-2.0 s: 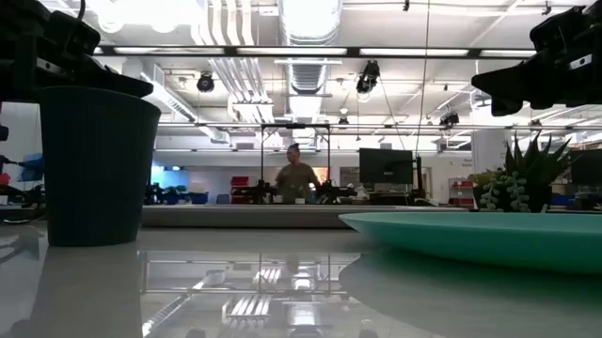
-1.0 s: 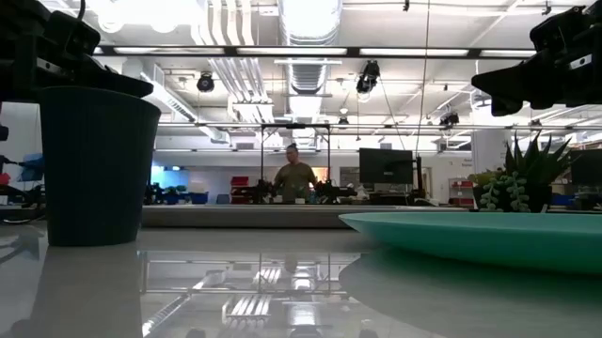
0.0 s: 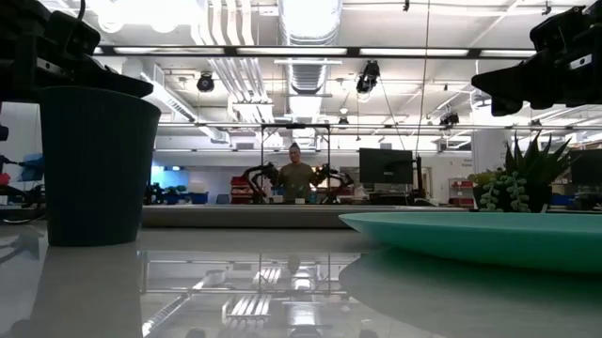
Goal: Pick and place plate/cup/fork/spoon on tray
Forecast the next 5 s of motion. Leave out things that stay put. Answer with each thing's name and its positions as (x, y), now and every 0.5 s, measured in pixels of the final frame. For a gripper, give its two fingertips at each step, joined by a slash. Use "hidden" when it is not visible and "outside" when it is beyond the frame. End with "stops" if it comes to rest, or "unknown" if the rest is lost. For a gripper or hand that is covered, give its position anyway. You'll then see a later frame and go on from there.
robot's left gripper: (153, 95)/(153, 95) (153, 95)/(153, 95) (142, 9)/(142, 9) outside outside outside (222, 25)/(222, 25) (158, 33)/(158, 33) (106, 39)/(106, 39) (32, 97)/(32, 97) (19, 163)/(19, 163)
robot's right gripper: (478, 83)/(478, 83) (478, 82)/(478, 83) (478, 73)/(478, 73) (480, 51)/(480, 51) (484, 24)/(484, 25) outside (479, 12)/(479, 12) stops

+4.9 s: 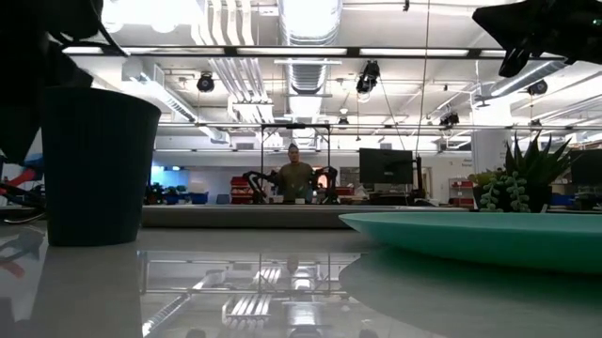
dark blue ribbed cup: (98, 164) (98, 164) (39, 156) (2, 188) hidden hidden hidden hidden hidden (87, 81) (179, 120)
robot's left gripper: (14, 157)/(14, 157) (6, 187)/(6, 187) outside (19, 149)/(19, 149) outside outside outside outside outside outside (251, 56)/(251, 56)

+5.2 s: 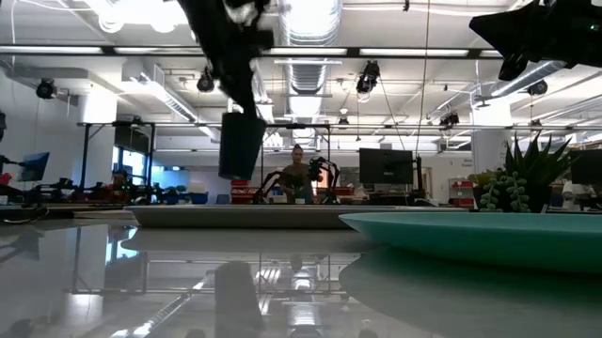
dark blue ribbed cup: (241, 146) (234, 179) (231, 185) stops
robot's left gripper: (248, 111)/(248, 111) (241, 150)/(241, 150) (238, 161)/(238, 161) (237, 152)/(241, 153) (212, 114)/(219, 111) (56, 192)/(67, 194) (36, 199)/(48, 201) (9, 181)/(9, 181) outside (30, 218)/(30, 218) (31, 210)/(31, 210)
robot's right gripper: (473, 23)/(473, 24) (469, 36)/(469, 36) stops

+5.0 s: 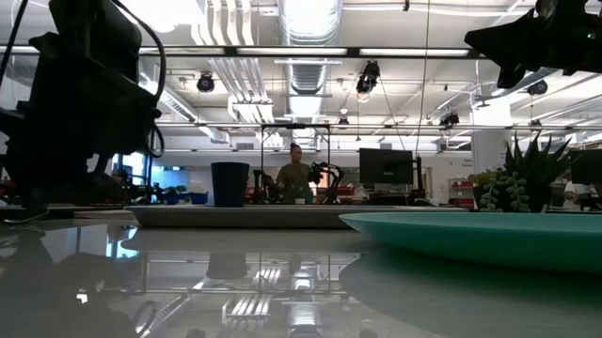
metal spoon: (21, 219) (21, 219) (21, 219) (22, 219) (28, 222) (31, 224) (33, 226) (43, 210) (96, 143) (218, 152) (212, 190)
robot's left gripper: (31, 210)/(31, 210) (1, 215)/(1, 215) outside outside (26, 209)/(26, 209) (32, 215)/(41, 217) (27, 222)/(52, 226) (35, 214)/(36, 214) (114, 139)/(115, 139) (216, 147)/(216, 147) (213, 176)/(213, 176)

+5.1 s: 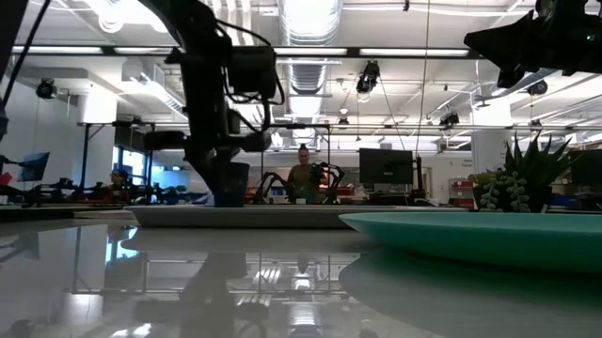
robot's left gripper: (216, 186)/(216, 186) (212, 203)/(212, 203) (206, 205)/(215, 205) (224, 146)/(234, 144) (258, 41)/(258, 37) (214, 15)/(213, 9) (207, 12)/(205, 6) (207, 17)/(206, 11) stops
robot's right gripper: (468, 40)/(468, 40) (467, 43)/(467, 43) (467, 43)/(467, 43) (468, 41)/(468, 41) outside (444, 13)/(444, 13) (520, 67)/(520, 67) outside outside outside outside

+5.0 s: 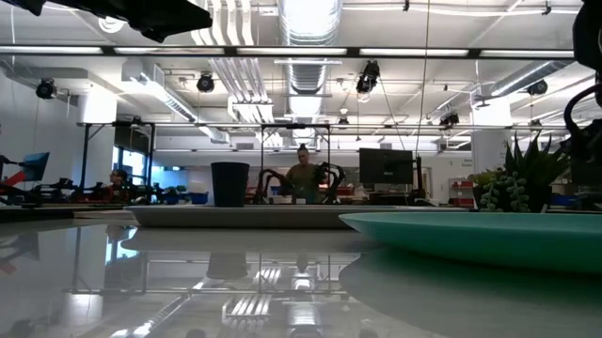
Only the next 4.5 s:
pink fork: hidden hidden hidden (434, 108) (357, 149) (279, 191) (261, 206) hidden hidden hidden
robot's left gripper: (207, 20)/(205, 15) (207, 20)/(205, 15) (204, 22)/(204, 19) (189, 30)/(188, 27) (185, 31)/(184, 27) (182, 26)/(181, 22) stops
robot's right gripper: outside outside (579, 87)/(581, 87) (365, 90)/(366, 90) (287, 137)/(288, 138) (274, 166)/(274, 167) (269, 170)/(272, 171) (263, 156)/(276, 162) (268, 156)/(268, 156) (254, 154)/(254, 154)

